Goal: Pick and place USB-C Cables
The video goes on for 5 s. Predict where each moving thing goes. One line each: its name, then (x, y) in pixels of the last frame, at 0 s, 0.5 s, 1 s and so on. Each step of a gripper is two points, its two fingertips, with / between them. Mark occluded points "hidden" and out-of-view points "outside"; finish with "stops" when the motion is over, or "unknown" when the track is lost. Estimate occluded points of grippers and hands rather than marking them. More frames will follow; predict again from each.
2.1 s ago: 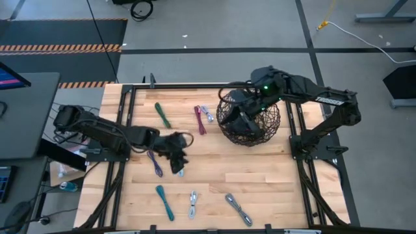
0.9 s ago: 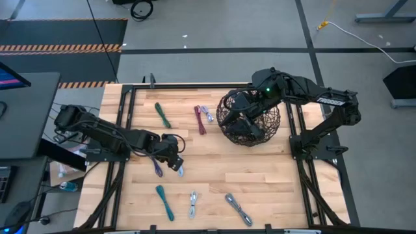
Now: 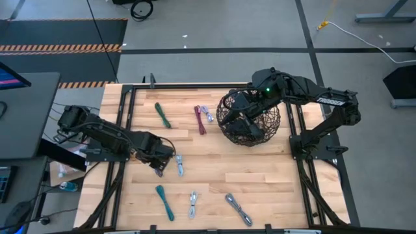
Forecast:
black wire basket: (248, 118) (248, 118) (248, 118) (248, 118) (248, 118) (248, 118) (248, 118) (248, 118) (247, 125) (246, 134) (246, 138)
dark blue-purple cable: (155, 163) (155, 163) (155, 163) (155, 163) (155, 163) (157, 162) (170, 152) (183, 135) (188, 125) (189, 125) (202, 129)
black cable with red tie: (247, 131) (247, 131) (247, 131) (247, 131) (247, 131) (247, 131) (247, 131) (247, 131) hidden (242, 149) (242, 149)
robot's left gripper: (147, 161)/(153, 165) (155, 162)/(154, 169) (155, 158)/(151, 164) (159, 157)/(154, 163) (158, 158)/(154, 163) (157, 159)/(155, 162) (166, 153)/(166, 153) (185, 131)/(185, 132) (185, 125)/(185, 125) (185, 124)/(185, 125) (198, 123)/(198, 124)
robot's right gripper: (225, 132)/(221, 125) (223, 129)/(220, 123) (219, 123)/(217, 117) (216, 119)/(214, 112) (215, 117)/(214, 111) (215, 116)/(213, 110) (220, 119)/(219, 116) (236, 134)/(236, 134) (247, 152)/(247, 152) (228, 162)/(228, 162) (218, 131)/(218, 131)

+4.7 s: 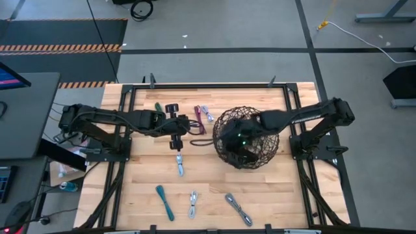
dark blue-purple cable: (189, 125) (210, 132) (230, 138) (237, 149) stops
robot's left gripper: (186, 124)/(186, 125) (208, 125)/(209, 126) (243, 134)/(243, 135) (235, 148)/(235, 148) (235, 150)/(235, 150) (240, 144)/(236, 149) (228, 129)/(227, 135) (195, 108)/(197, 115) (168, 100)/(171, 106) stops
robot's right gripper: (221, 154)/(221, 154) (223, 121)/(223, 121) (226, 124)/(226, 124) (229, 127)/(229, 127) (235, 124)/(235, 124) (235, 124)/(235, 124) (246, 114)/(246, 114) (255, 126)/(255, 126) (246, 164)/(246, 164) (234, 190)/(234, 190) (242, 201)/(243, 200)

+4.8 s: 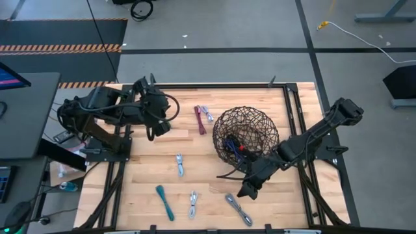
robot's left gripper: (168, 99)/(171, 106) (169, 99)/(172, 105) (169, 96)/(173, 102) (178, 98)/(180, 103) (157, 96)/(161, 100) (165, 127)/(165, 131) (169, 118)/(167, 123) (167, 114)/(166, 118) (167, 118)/(163, 125) stops
robot's right gripper: (238, 197)/(238, 197) (248, 206)/(250, 203) (241, 203)/(242, 200) (230, 172)/(229, 169) (252, 149)/(245, 146) (262, 134)/(254, 131) (250, 129)/(243, 125) (245, 121)/(239, 117) stops

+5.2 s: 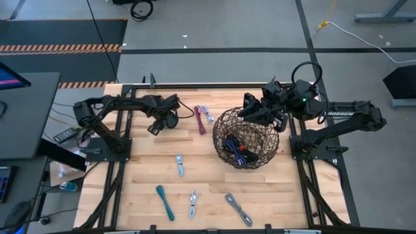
dark green cable: (164, 115) hidden hidden hidden hidden hidden (234, 150) stops
robot's left gripper: (170, 119)/(165, 126) (170, 121)/(168, 125) (187, 122)/(187, 123) (217, 123)/(217, 125) (238, 136)/(237, 137) (240, 153)/(239, 154) (241, 154)/(239, 157) (247, 143)/(243, 149) (211, 122)/(212, 129) (200, 118)/(197, 123) (197, 124)/(194, 129)
robot's right gripper: (244, 118)/(238, 114) (245, 117)/(239, 113) (254, 114)/(247, 109) (281, 104)/(273, 99) (279, 108)/(272, 103) (279, 110)/(272, 105) (280, 111)/(272, 106) (281, 113)/(273, 108) (283, 116)/(274, 112) stops

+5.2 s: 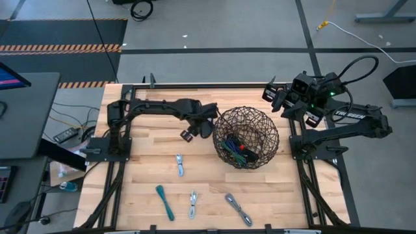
magenta cable: hidden (200, 120) (200, 120) hidden hidden hidden hidden (231, 148) (233, 151) (234, 153) (235, 155)
robot's left gripper: (205, 127)/(201, 132) (204, 122)/(198, 127) (205, 124)/(199, 129) (206, 126)/(200, 130) (202, 127)/(201, 128) (202, 118)/(202, 119) (228, 123)/(228, 124) (237, 154)/(236, 155) (238, 157)/(237, 157) (243, 145)/(238, 149) (214, 127)/(213, 132)
robot's right gripper: (282, 114)/(273, 109) (280, 111)/(272, 106) (280, 111)/(272, 106) (280, 110)/(272, 105) (280, 109)/(272, 105) (280, 110)/(272, 105) (280, 111)/(272, 107) (284, 110)/(276, 104) (283, 111)/(275, 106) (284, 112)/(275, 107) (253, 93)/(252, 93)

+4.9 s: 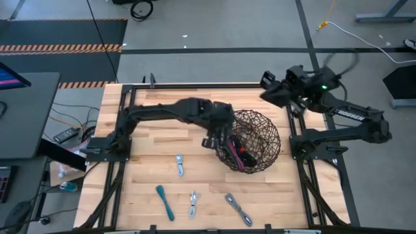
black wire basket: (248, 141) (248, 141) (248, 141) (242, 146) (237, 149) stops
dark blue-purple cable: (235, 153) (235, 153) (235, 153) (229, 160) (226, 164) stops
dark green cable: (230, 155) (230, 155) (230, 155) (225, 160) (221, 164) stops
magenta cable: (235, 155) (235, 155) (235, 155) (231, 160) (228, 164) stops
black cable with red tie: (242, 151) (242, 151) (242, 151) (238, 156) (234, 159) stops
robot's left gripper: (222, 127)/(221, 132) (199, 124)/(198, 129) (195, 112)/(195, 116) (191, 102)/(191, 106) (198, 101)/(197, 105) (195, 98)/(194, 102) (203, 109)/(200, 113) (208, 107)/(203, 114) (210, 110)/(206, 117) stops
robot's right gripper: (263, 97)/(261, 95) (255, 100)/(255, 100) (267, 111)/(267, 111) (259, 120)/(259, 120) (248, 114)/(248, 114) (249, 104)/(249, 104) (253, 100)/(253, 100) (253, 103)/(253, 103) (258, 105)/(258, 105) (260, 108)/(260, 108) (262, 109)/(262, 109)

